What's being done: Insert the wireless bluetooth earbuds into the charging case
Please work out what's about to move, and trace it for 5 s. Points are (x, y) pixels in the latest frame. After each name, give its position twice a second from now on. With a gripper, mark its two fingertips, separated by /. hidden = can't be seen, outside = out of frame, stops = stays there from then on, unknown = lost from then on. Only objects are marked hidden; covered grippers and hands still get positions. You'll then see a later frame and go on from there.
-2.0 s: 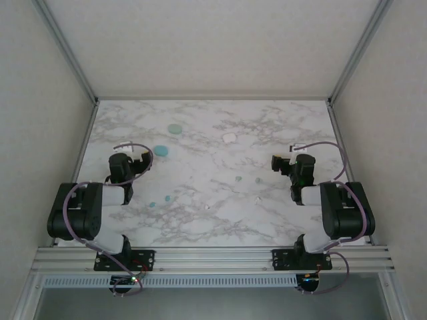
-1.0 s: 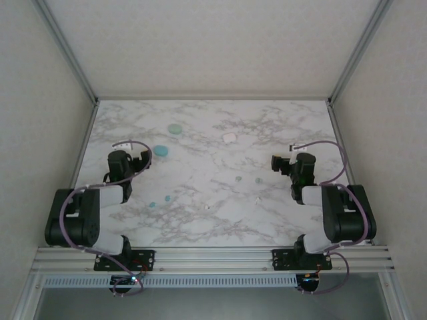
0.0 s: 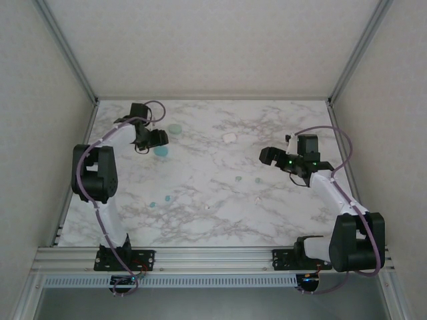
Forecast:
blue charging case: (160, 151) (160, 151) (162, 152) (172, 156) (203, 172) (203, 172) (203, 172) (202, 170) (200, 168) (201, 164) (206, 156)
robot's left gripper: (154, 147)/(168, 144) (154, 151)/(170, 150) (157, 152)/(171, 153) (170, 157)/(182, 159) (197, 172)/(211, 176) (184, 159)/(207, 162) (138, 166)/(161, 160) (136, 162)/(160, 157) (138, 162)/(161, 158) (150, 151)/(172, 157) (189, 154)/(193, 171)
robot's right gripper: (263, 154)/(279, 164) (262, 159)/(279, 170) (263, 161)/(279, 173) (264, 164)/(280, 176) (263, 166)/(279, 179) (242, 163)/(257, 164) (208, 176)/(217, 167) (201, 175)/(207, 165) (202, 177)/(205, 170) (204, 166)/(206, 159) (211, 162)/(211, 155)

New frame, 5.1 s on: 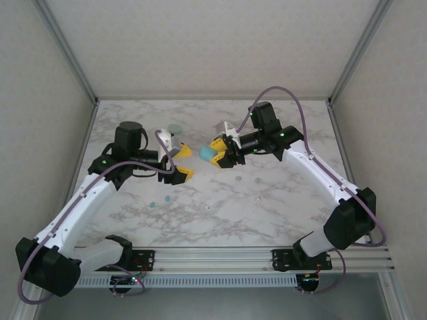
robot's left gripper: (194, 157)/(197, 174) (202, 151)/(206, 168) (205, 154)/(208, 166) (205, 155)/(207, 163) (204, 153)/(207, 161) (204, 154)/(206, 161) (204, 151)/(208, 163) (204, 152)/(208, 162) (204, 151)/(208, 162) (205, 152)/(208, 161) (205, 150)/(208, 158)

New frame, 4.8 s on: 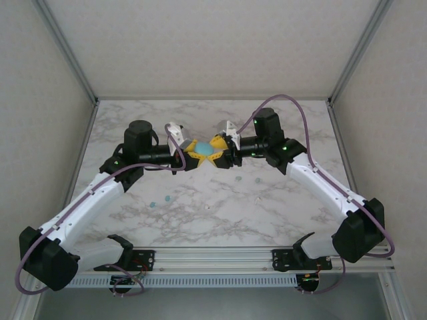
blue charging case: (204, 149) (204, 148) (204, 151) (187, 136) (169, 124) (146, 123) (143, 125) (144, 125) (145, 125) (151, 123) (156, 122)
robot's left gripper: (205, 150)/(208, 159) (205, 150)/(208, 158) (205, 155)/(207, 163) (202, 146)/(205, 154) (168, 128)/(175, 133) (146, 127)/(154, 133) (145, 129)/(154, 135) (145, 129)/(154, 135) (147, 129)/(156, 135) (152, 128)/(160, 134) (158, 127)/(166, 132)
robot's right gripper: (208, 158)/(210, 148) (208, 155)/(211, 145) (210, 146)/(216, 135) (212, 126)/(222, 123) (215, 149)/(224, 152) (170, 179)/(178, 178) (162, 197)/(172, 192) (164, 199)/(172, 193) (167, 199)/(172, 194) (193, 191)/(200, 188) (216, 184)/(226, 186)

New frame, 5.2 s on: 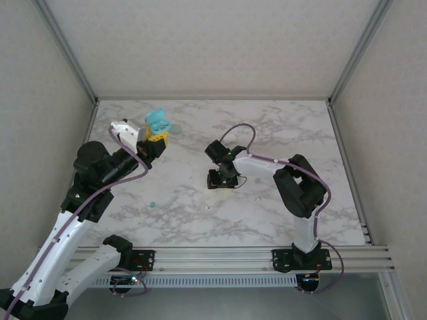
blue charging case: (157, 121) (157, 122) (157, 122) (157, 122) (158, 122) (158, 122) (158, 123) (158, 123) (158, 123) (168, 125) (184, 132)
blue earbud: hidden (216, 185) hidden hidden (209, 188) (209, 188) (210, 188) (210, 188) (209, 180) (214, 151) (210, 147)
robot's left gripper: (159, 127)/(167, 132) (159, 127)/(167, 132) (158, 127)/(166, 133) (159, 127)/(167, 133) (159, 128)/(167, 133) (159, 128)/(167, 133) (160, 128)/(167, 134) (160, 128)/(167, 134) (160, 128)/(168, 134) (169, 131)/(176, 136) (194, 141)/(199, 148)
robot's right gripper: (212, 187)/(222, 188) (211, 186)/(220, 186) (211, 184)/(220, 185) (205, 187)/(214, 188) (203, 183)/(212, 183) (206, 185)/(214, 185) (206, 187)/(212, 186) (208, 187)/(213, 186) (206, 177)/(210, 178) (212, 147)/(215, 149) (211, 138)/(214, 139)

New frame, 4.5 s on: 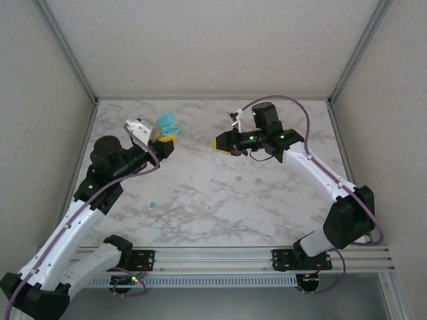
blue charging case: (168, 125) (184, 132) (199, 139) (199, 139) (199, 139) (199, 137) (199, 135) (199, 134) (196, 132) (187, 127) (164, 118)
blue earbud: (214, 151) (210, 147) (206, 142) (205, 142) (204, 143) (203, 142) (202, 140) (203, 140) (200, 137) (191, 131) (171, 121)
robot's left gripper: (169, 131)/(176, 136) (194, 141)/(199, 148) (201, 144)/(205, 152) (202, 144)/(205, 152) (201, 145)/(205, 152) (201, 143)/(205, 151) (202, 140)/(206, 148) (202, 140)/(206, 147) (202, 140)/(206, 147) (195, 134)/(200, 141) (167, 123)/(174, 130)
robot's right gripper: (212, 147)/(215, 149) (211, 138)/(214, 139) (206, 138)/(209, 139) (204, 138)/(207, 139) (204, 139)/(207, 139) (203, 137)/(205, 137) (204, 134)/(206, 134) (204, 135)/(207, 134) (206, 134)/(212, 134) (227, 125)/(236, 128) (189, 177)/(198, 179)

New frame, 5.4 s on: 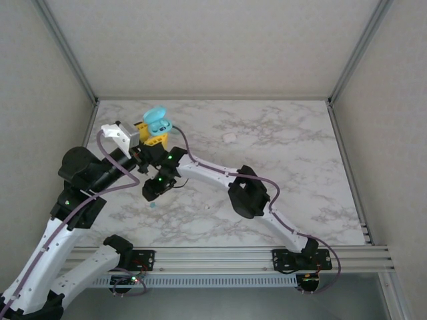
blue charging case: (157, 121) (159, 122) (160, 122) (162, 121) (164, 120) (167, 119) stops
blue earbud: (165, 124) (166, 125) (167, 125) (169, 125) (171, 123) (174, 123) stops
blue earbud: (152, 204) hidden hidden hidden hidden hidden (205, 190) (205, 191) (204, 191) hidden hidden
robot's left gripper: (159, 125)/(167, 133) (161, 126)/(169, 133) (162, 126)/(169, 133) (163, 126)/(171, 133) (165, 126)/(172, 132) (170, 124)/(177, 130) stops
robot's right gripper: (149, 197)/(158, 193) (150, 202)/(159, 195) (149, 208)/(157, 200) (151, 205)/(157, 200) (171, 198)/(177, 194) (207, 186)/(215, 186) (201, 188)/(211, 188) (200, 188)/(209, 186) (197, 190)/(205, 187) (201, 194)/(207, 190) (204, 192)/(209, 189)

